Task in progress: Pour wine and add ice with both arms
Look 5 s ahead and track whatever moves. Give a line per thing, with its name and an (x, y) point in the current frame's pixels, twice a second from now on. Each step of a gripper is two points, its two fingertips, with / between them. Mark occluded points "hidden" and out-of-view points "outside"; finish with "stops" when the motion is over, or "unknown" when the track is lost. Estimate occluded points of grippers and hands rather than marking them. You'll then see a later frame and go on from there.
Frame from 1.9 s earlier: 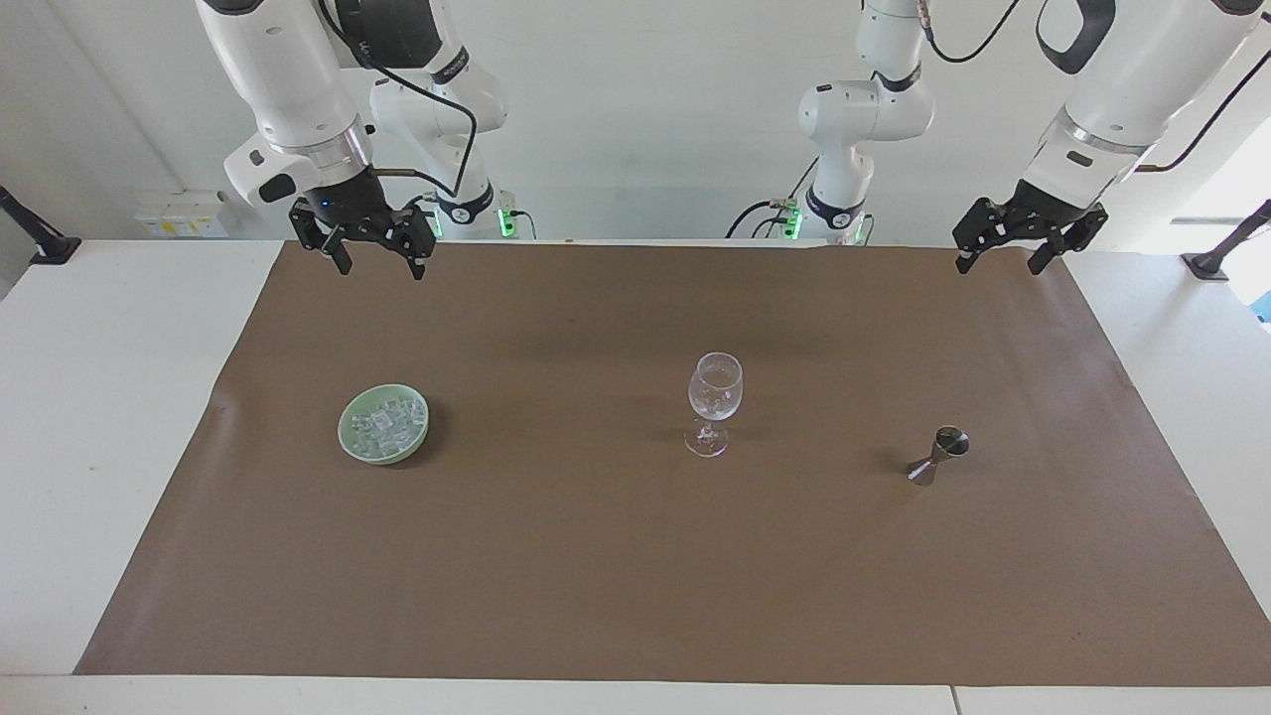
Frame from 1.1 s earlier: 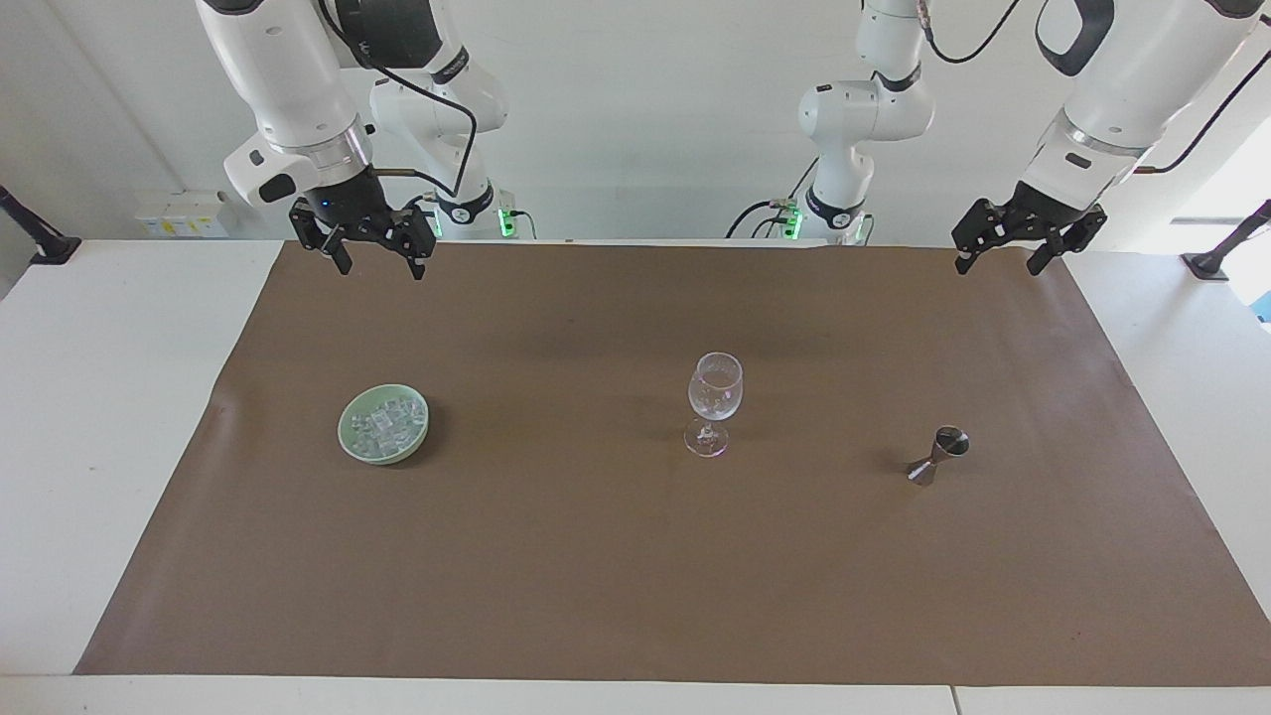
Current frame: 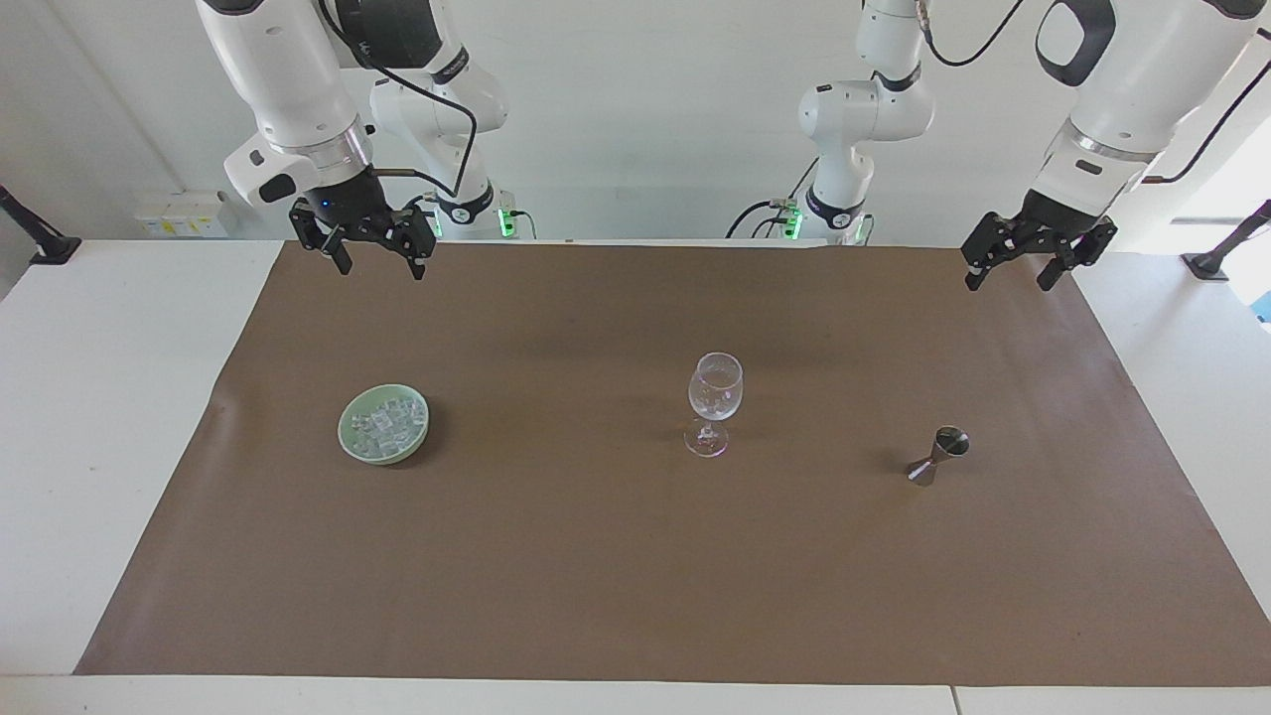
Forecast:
robot's left gripper: (974, 285)/(1040, 284) (978, 294)/(1043, 291) (982, 296)/(1042, 290) (979, 308)/(1031, 295) (973, 336)/(1009, 315) (973, 355)/(985, 321) (983, 383)/(975, 340) (994, 398)/(972, 352) (1008, 410)/(978, 363) (1014, 426)/(978, 378) (1008, 443)/(968, 396)

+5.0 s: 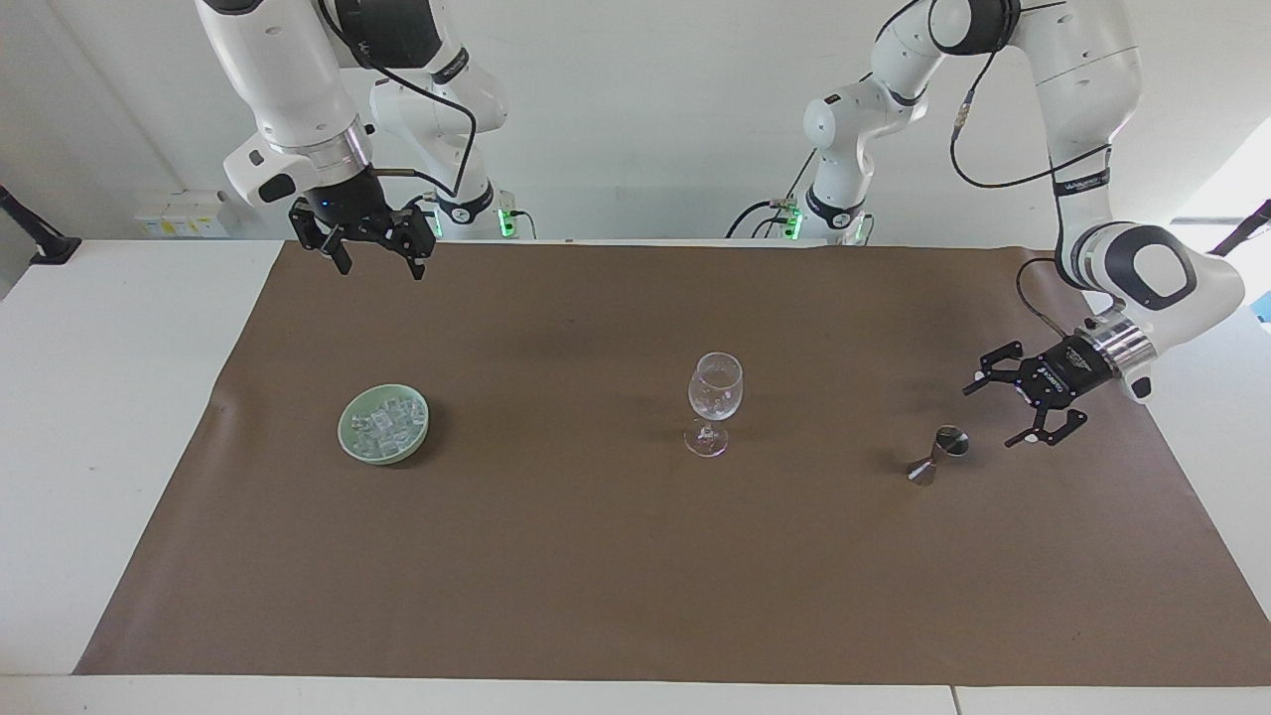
robot's left gripper: (1008, 443)/(969, 395) (1002, 455)/(961, 409) (985, 461)/(945, 415) (978, 470)/(937, 425) (963, 479)/(920, 434) (955, 480)/(913, 436) (949, 480)/(911, 439) (941, 477)/(913, 447) (936, 474)/(915, 451) stops

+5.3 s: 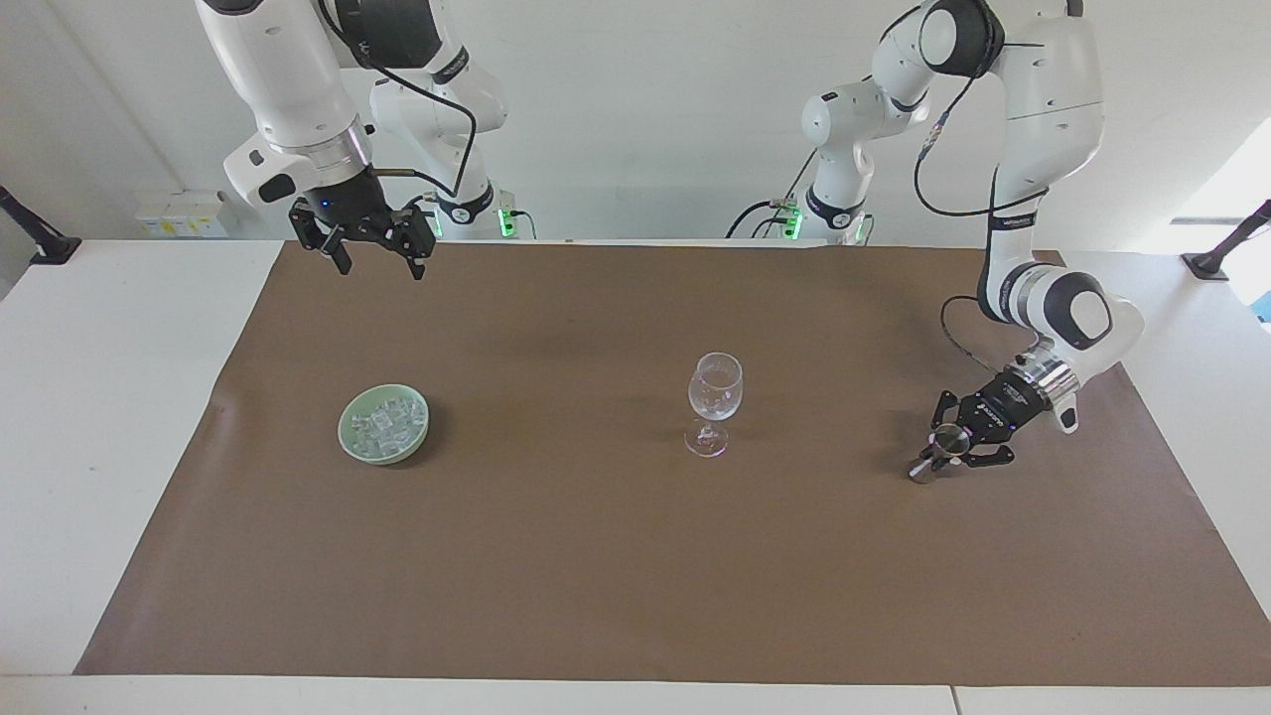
metal jigger: (937, 453) (951, 456) (961, 460) (923, 477) (870, 469) (819, 459) (799, 432) (779, 404) (766, 393) stops
robot's left gripper: (934, 469)/(924, 459) (951, 476)/(941, 465) (960, 484)/(949, 472) (918, 499)/(906, 487) (859, 495)/(847, 483) (809, 475)/(797, 464) (795, 440)/(783, 429) (779, 425)/(769, 415) (766, 411)/(756, 401) stops

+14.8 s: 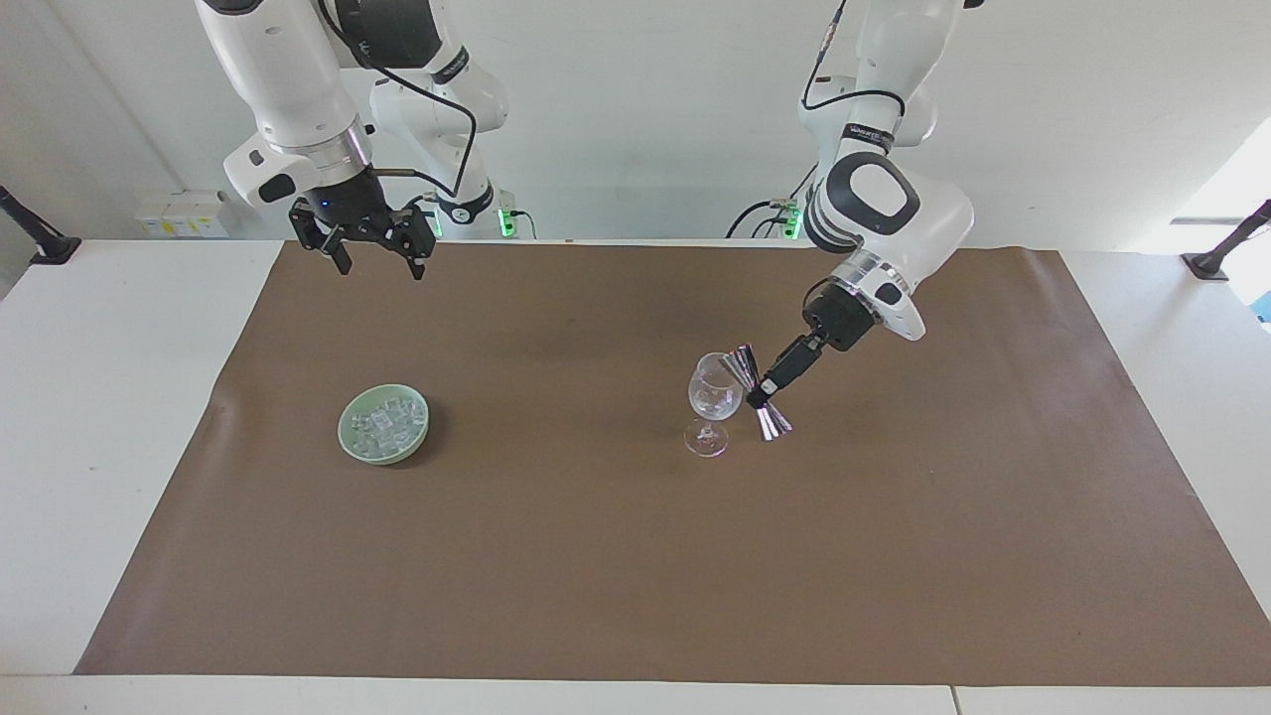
metal jigger: (757, 393) (769, 393) (809, 379) (829, 367) (876, 352) (932, 357) (942, 371) (938, 379) (933, 381) stops
robot's left gripper: (754, 407)/(752, 405) (781, 411)/(774, 406) (808, 398)/(800, 391) (854, 374)/(846, 366) (904, 355)/(896, 346) (933, 369)/(924, 359) (934, 386)/(926, 376) (929, 395)/(922, 385) (922, 402)/(915, 391) stops
robot's right gripper: (349, 268)/(417, 273) (349, 268)/(417, 273) (349, 268)/(417, 273) (349, 268)/(417, 273) (349, 268)/(417, 273) (349, 268)/(417, 273) (349, 268)/(417, 274) (338, 274)/(406, 279) (337, 318)/(404, 322) (340, 373)/(402, 378) (346, 404)/(402, 410)

